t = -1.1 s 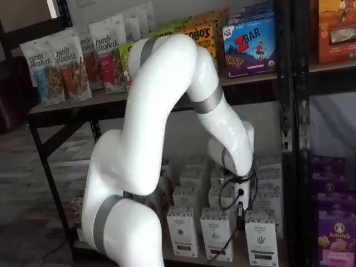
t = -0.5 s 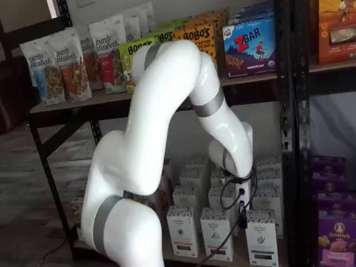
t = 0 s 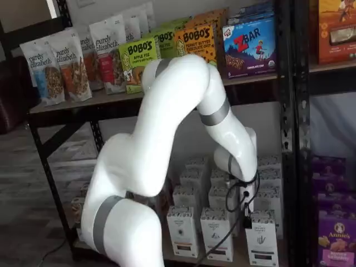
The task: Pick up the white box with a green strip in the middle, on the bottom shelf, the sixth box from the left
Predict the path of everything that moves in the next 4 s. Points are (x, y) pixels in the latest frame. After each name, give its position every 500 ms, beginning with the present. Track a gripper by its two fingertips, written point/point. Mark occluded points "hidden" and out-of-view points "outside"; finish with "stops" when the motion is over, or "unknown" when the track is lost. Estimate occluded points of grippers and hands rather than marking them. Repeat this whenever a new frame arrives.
white box with green strip: (261, 239) (261, 239) (261, 239) (261, 239) (261, 239) (261, 239) (260, 242) (255, 248) (248, 250)
gripper: (248, 225)/(249, 205) (252, 226)/(253, 206) (254, 230)/(254, 210) (255, 231)/(256, 212) (258, 227)/(258, 211) (258, 226)/(258, 214) (257, 227)/(257, 216) (252, 235)/(252, 223) (244, 238)/(244, 226)

